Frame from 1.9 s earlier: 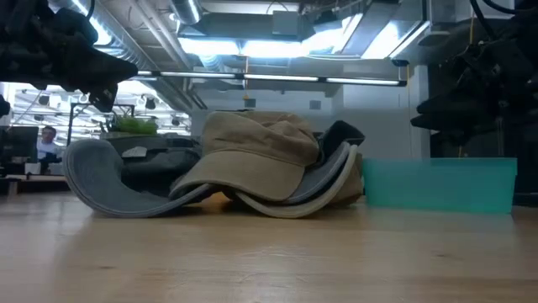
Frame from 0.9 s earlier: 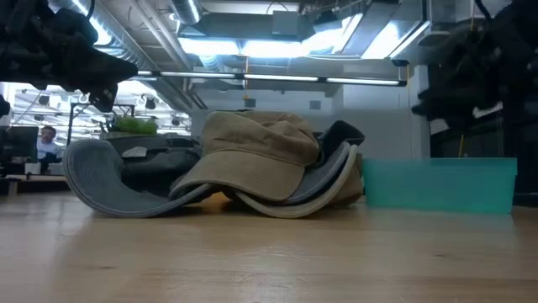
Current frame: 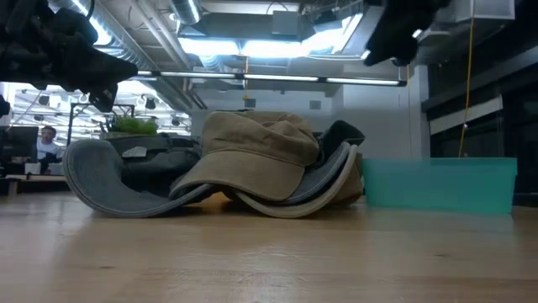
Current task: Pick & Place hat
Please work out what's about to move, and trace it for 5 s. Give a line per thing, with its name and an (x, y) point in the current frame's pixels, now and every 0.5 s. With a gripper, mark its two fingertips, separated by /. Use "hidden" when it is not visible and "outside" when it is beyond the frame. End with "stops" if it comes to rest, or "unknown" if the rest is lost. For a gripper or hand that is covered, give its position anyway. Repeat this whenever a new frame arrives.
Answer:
robot's right gripper: (364, 53)/(363, 66) (300, 40)/(303, 55) (265, 17)/(269, 38) (280, 48)/(269, 47) (293, 88)/(280, 80) (285, 108)/(270, 100) (257, 102)/(250, 94) (250, 104)/(247, 97) (248, 130)/(246, 122) (261, 141)/(259, 134) (258, 139)/(258, 138)

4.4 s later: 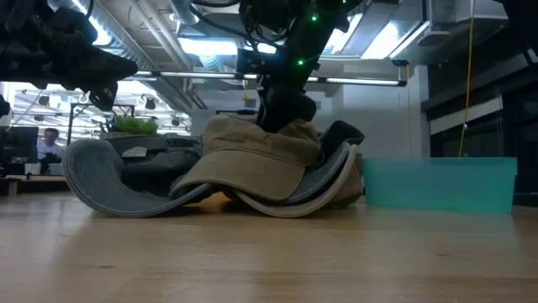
tan baseball cap: (252, 157) (252, 157) (229, 111) (206, 65) (198, 53) (211, 91) (208, 114) (205, 117) (203, 119) (214, 101) (233, 71)
dark grey baseball cap: (293, 163) (293, 163) (264, 139) (236, 114) (219, 115) (221, 148) (220, 157) stops
robot's left gripper: (138, 71)/(137, 69) (138, 71)/(137, 69) (138, 71)/(137, 69) (138, 71)/(137, 69) (138, 71)/(137, 69) (138, 71)/(137, 69) (138, 70)/(137, 69) (138, 70)/(137, 69) (138, 70)/(137, 69) (138, 70)/(137, 69) (137, 60)/(136, 57)
robot's right gripper: (261, 141)/(259, 134) (258, 139)/(258, 138) (263, 121)/(263, 122) (233, 16)/(233, 17) outside (257, 70)/(257, 70) (240, 64)/(240, 65) (239, 65)/(243, 74) (232, 57)/(237, 69) (233, 55)/(234, 58) outside

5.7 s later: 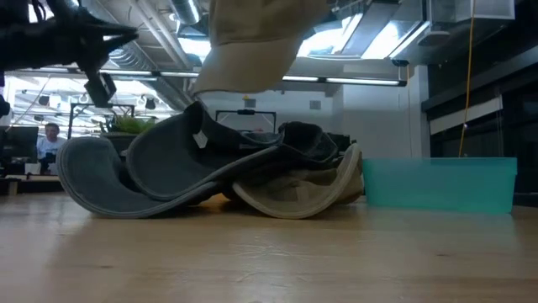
tan baseball cap: (259, 29) (255, 17) (248, 9) (233, 0) (222, 0) (223, 26) (232, 24) (227, 14) (194, 0) (196, 0) (200, 0)
robot's left gripper: (139, 35)/(138, 32) outside outside outside outside outside outside outside outside outside outside

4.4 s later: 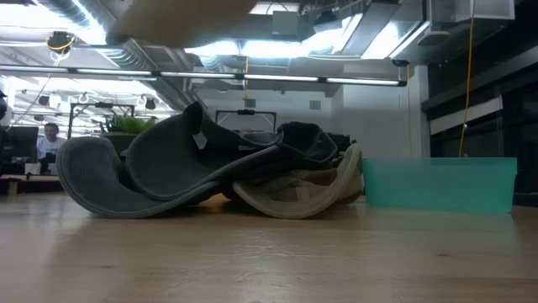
tan baseball cap: (195, 0) (199, 0) (219, 6) (243, 14) (328, 18) (388, 32) (419, 84) (416, 120) (418, 142) (418, 152) (417, 158)
robot's right gripper: outside outside outside outside outside outside (402, 39)/(402, 39) (400, 78)/(400, 79) (402, 112)/(402, 112) (405, 125)/(405, 125) (416, 129)/(417, 129)

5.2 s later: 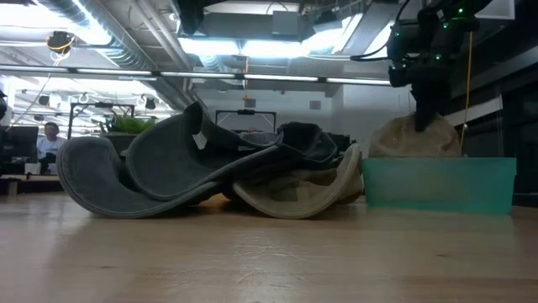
tan baseball cap: (416, 159) (415, 160) (417, 166) stops
robot's left gripper: outside outside outside (232, 1)/outside outside (229, 24)/(228, 6) (223, 66)/(223, 48) (226, 78)/(227, 62) (233, 73)/(234, 58) (240, 52)/(243, 37) (238, 35)/(240, 21)
robot's right gripper: (418, 130)/(418, 130) (415, 129)/(419, 131) (421, 131)/(432, 129) (403, 127)/(413, 126) (353, 78)/(359, 87) (335, 60)/(336, 73) (327, 106)/(329, 110) (314, 136)/(320, 136) (318, 135)/(318, 135) (328, 66)/(328, 66) (330, 46)/(333, 51)

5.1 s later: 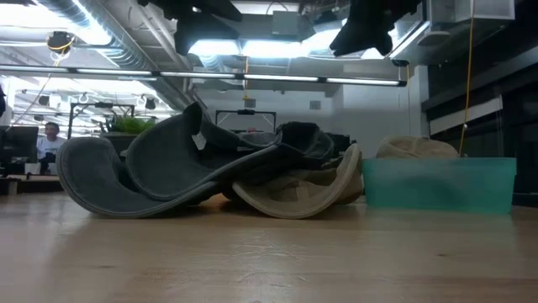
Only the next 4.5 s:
dark grey baseball cap: (219, 152) (219, 152) (219, 152) (223, 154) (234, 157) (239, 158) stops
charcoal baseball cap: (289, 158) (289, 158) (289, 158) (297, 142) (316, 101) (327, 65) (333, 32) (346, 17) (349, 29) (351, 29)
grey baseball cap: (140, 178) (140, 178) (140, 178) (148, 178) (168, 179) (177, 179) stops
tan baseball cap: (299, 185) (299, 185) (299, 185) (303, 185) (312, 185) stops
robot's left gripper: (238, 37)/(240, 22) (238, 37)/(240, 22) (238, 37)/(240, 23) (234, 46)/(237, 33) (235, 45)/(238, 35) (241, 34)/(244, 24) outside outside outside outside
robot's right gripper: (331, 50)/(334, 56) (317, 109)/(327, 114) (318, 144)/(325, 142) (322, 131)/(323, 131) (324, 50)/(324, 50) outside outside outside outside outside

